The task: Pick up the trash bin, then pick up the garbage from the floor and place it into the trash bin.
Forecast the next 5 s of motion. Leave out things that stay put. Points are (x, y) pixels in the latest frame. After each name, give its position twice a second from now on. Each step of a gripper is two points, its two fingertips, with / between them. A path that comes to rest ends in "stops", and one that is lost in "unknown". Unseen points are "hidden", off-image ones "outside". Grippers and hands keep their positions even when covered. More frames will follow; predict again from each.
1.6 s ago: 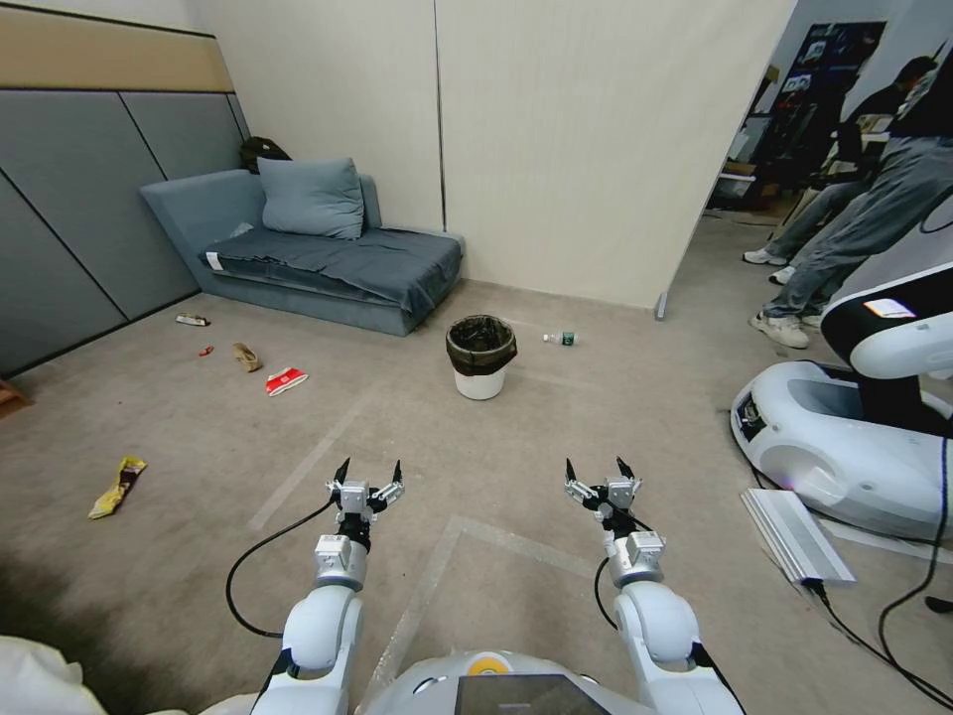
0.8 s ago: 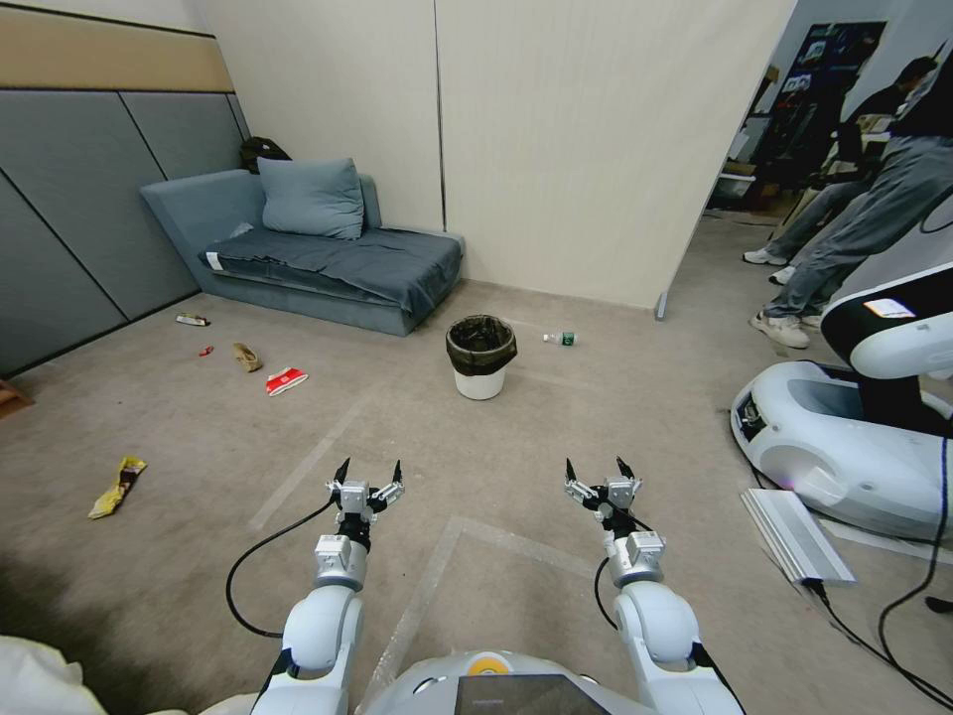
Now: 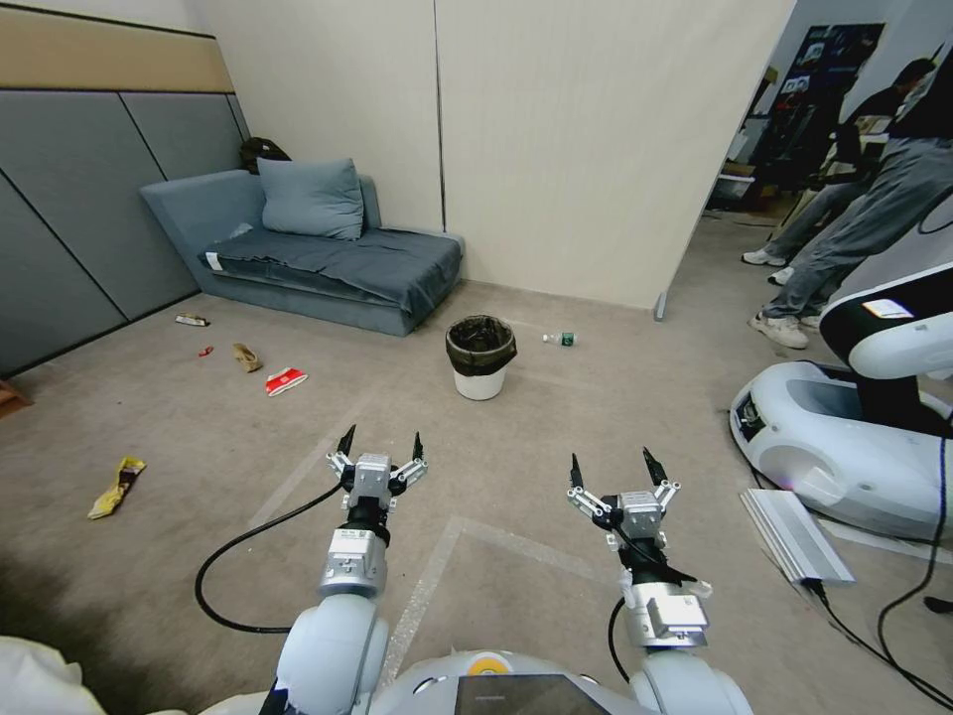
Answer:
white trash bin with black liner: (481, 356) (481, 356) (481, 356) (481, 361) (481, 374) (484, 401) (486, 425) (486, 439) (487, 454) stops
plastic bottle with green label: (561, 338) (561, 338) (561, 338) (563, 342) (567, 352) (575, 372) (582, 388) (586, 398) (590, 408) stops

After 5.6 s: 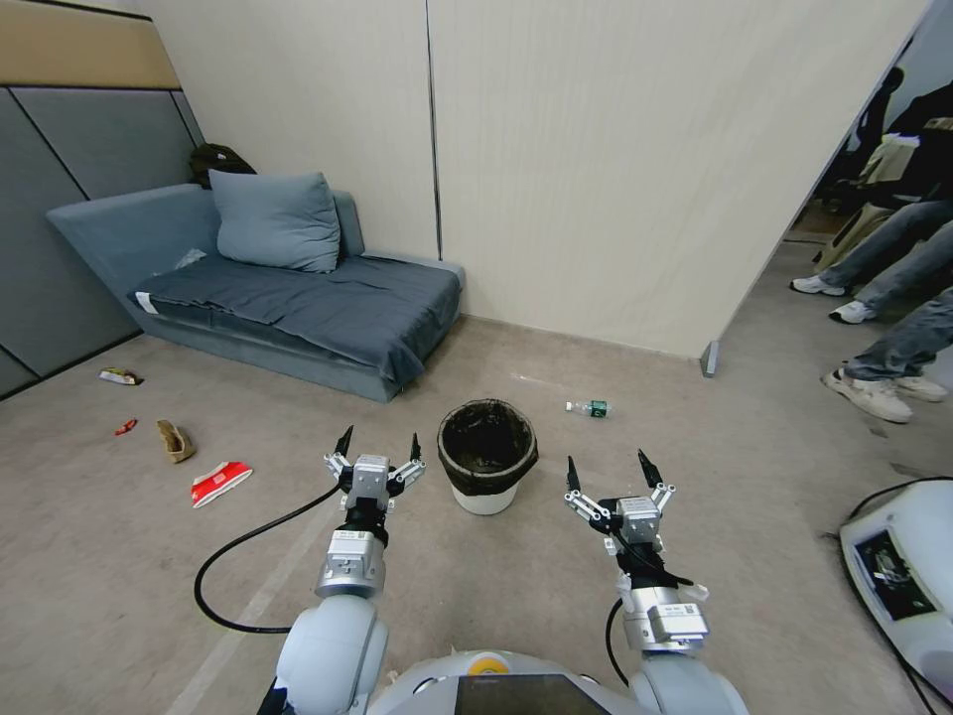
robot's left gripper: (353, 430)/(415, 436) (353, 431)/(415, 436) (353, 430)/(415, 436) (353, 430)/(415, 436) (353, 430)/(414, 436) (365, 426)/(420, 429) (379, 430)/(433, 433) (410, 433)/(456, 435) (421, 415)/(463, 416) (422, 409)/(462, 409) (414, 421)/(452, 419)
robot's right gripper: (635, 452)/(568, 459) (635, 452)/(568, 459) (635, 452)/(568, 459) (635, 452)/(568, 459) (637, 450)/(571, 457) (685, 422)/(616, 426) (671, 424)/(603, 429) (670, 425)/(603, 430) (671, 428)/(604, 434) (669, 435)/(603, 442) (670, 438)/(604, 445)

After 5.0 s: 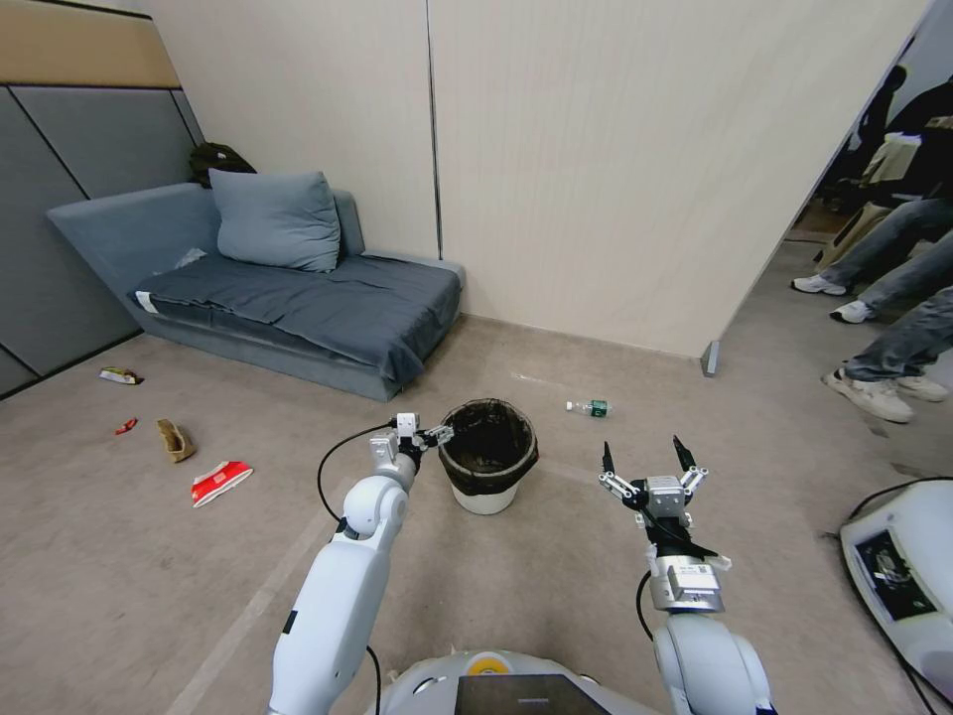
white trash bin with black liner: (487, 454) (487, 454) (487, 454) (487, 454) (487, 456) (485, 457) (482, 457) (475, 456) (468, 463) (463, 451) (451, 460)
robot's left gripper: (414, 421)/(452, 419) (416, 434)/(453, 431) (418, 439)/(453, 436) (422, 441)/(456, 437) (431, 448)/(458, 445) (442, 459)/(450, 458) (442, 467)/(444, 467) (433, 466)/(435, 466) (422, 454)/(423, 454) (412, 440)/(413, 440) (396, 443)/(396, 443)
robot's right gripper: (670, 438)/(604, 445) (670, 438)/(604, 445) (670, 438)/(604, 445) (665, 439)/(600, 446) (663, 440)/(598, 447) (660, 440)/(596, 448) (657, 440)/(593, 449) (653, 438)/(588, 447) (655, 435)/(589, 444) (656, 432)/(589, 441) (648, 431)/(582, 441)

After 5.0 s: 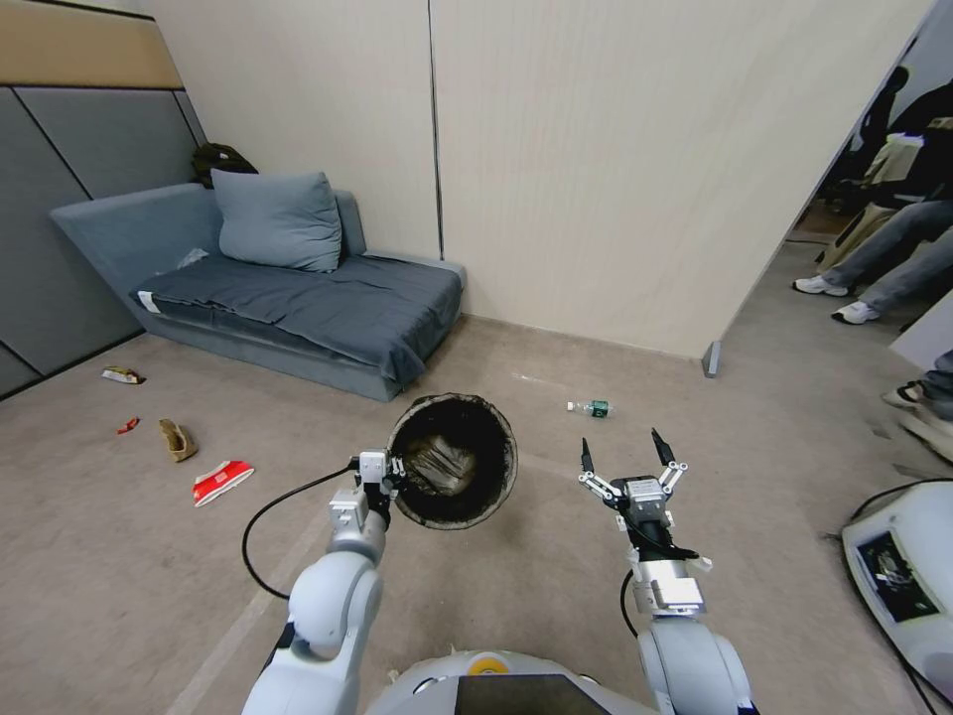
plastic bottle with green label: (591, 408) (591, 408) (594, 414) (609, 447) hidden hidden (630, 497) stops
robot's right gripper: (648, 431)/(582, 441) (647, 433)/(582, 442) (647, 434)/(582, 442) (647, 434)/(582, 442) (648, 434)/(583, 442) (647, 431)/(582, 440) (649, 426)/(584, 438) (648, 424)/(587, 440) (651, 427)/(606, 455) (649, 436)/(620, 470) (664, 464)/(649, 503)

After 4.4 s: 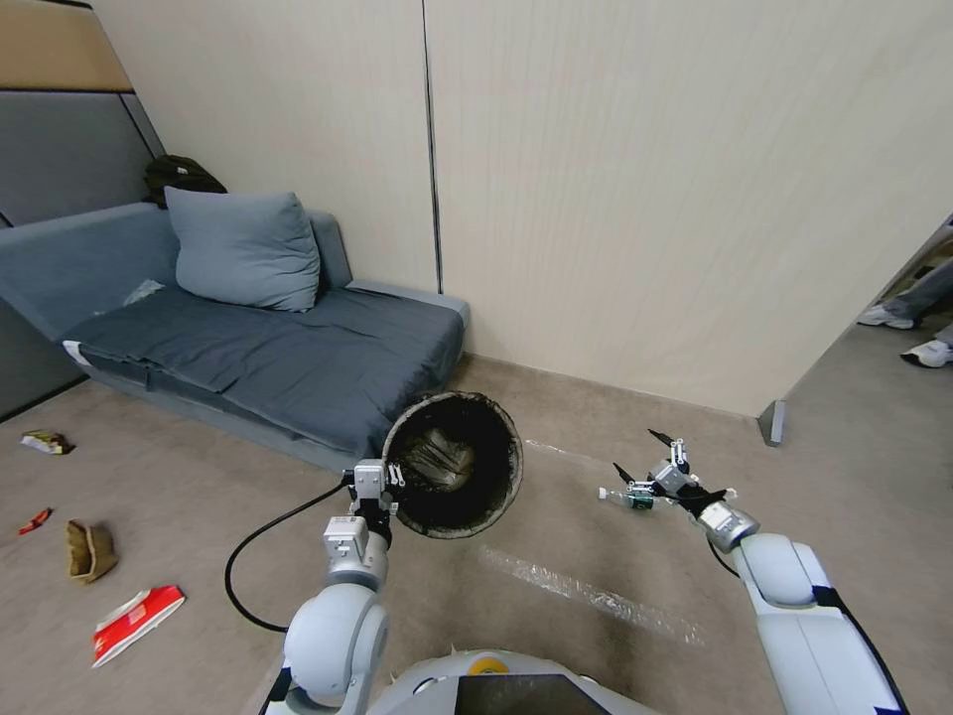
white trash bin with black liner: (451, 465) (453, 465) (455, 465) (455, 465) (454, 466) (456, 467) (462, 469) (464, 469) stops
robot's left gripper: (393, 445)/(393, 445) (394, 446)/(394, 446) (396, 445)/(397, 445) (396, 444)/(396, 444) (394, 446)/(394, 446) (395, 446)/(395, 446) (403, 447)/(403, 447) (405, 447)/(405, 447) stops
robot's right gripper: (648, 432)/(614, 465) (659, 446)/(640, 484) (665, 490)/(656, 531) (667, 497)/(658, 537) (674, 489)/(660, 526) (679, 488)/(663, 523) (681, 484)/(662, 517) (672, 480)/(653, 512) (669, 482)/(650, 513) (666, 485)/(646, 514) (659, 475)/(639, 503)

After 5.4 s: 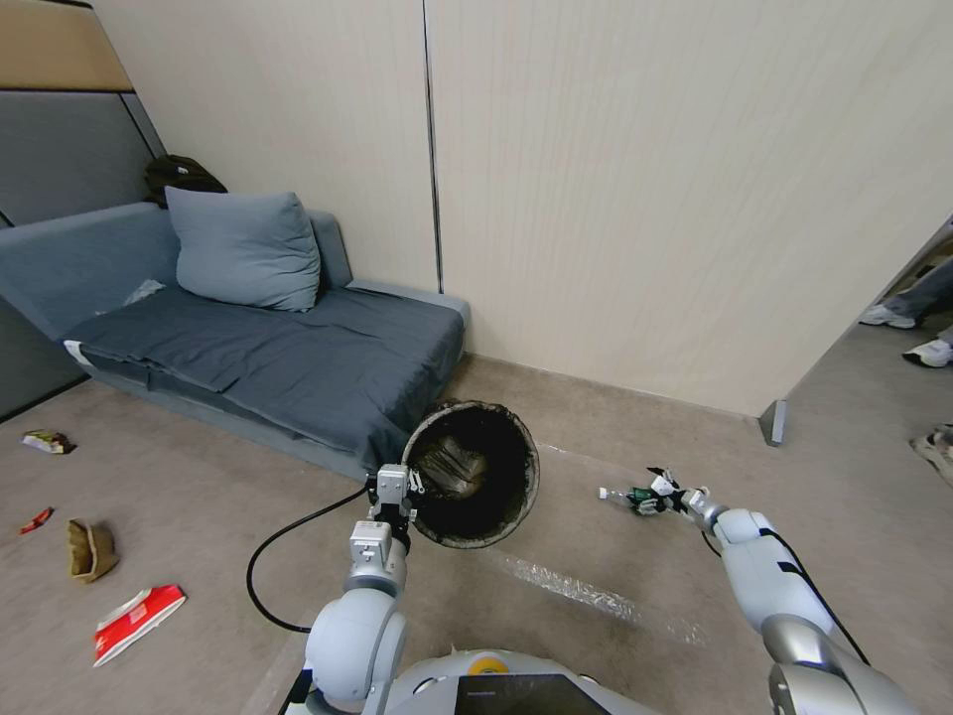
white trash bin with black liner: (471, 474) (471, 474) (471, 474) (468, 474) (471, 472) (471, 472) (472, 472) (478, 478) (486, 483) (493, 489) (493, 492)
plastic bottle with green label: (630, 497) (630, 497) (628, 500) (631, 505) (627, 505) (624, 508) (628, 509) (619, 469) (608, 419) (555, 430) (506, 477)
robot's left gripper: (411, 451)/(411, 451) (411, 450)/(411, 450) (411, 450)/(411, 450) (409, 451)/(409, 451) (411, 449)/(411, 449) (411, 448)/(411, 448) (414, 449)/(414, 449) (422, 453)/(422, 453) (430, 457)/(430, 457) (437, 466)/(437, 466) (436, 466)/(436, 466)
robot's right gripper: (647, 470)/(627, 497) (631, 474)/(611, 501) (631, 489)/(611, 514) (648, 493)/(622, 512) (632, 496)/(613, 510) (623, 502)/(615, 508) (626, 503)/(619, 508) (618, 461)/(608, 465) (611, 393)/(598, 398) (530, 418)/(514, 428) (495, 461)/(482, 471)

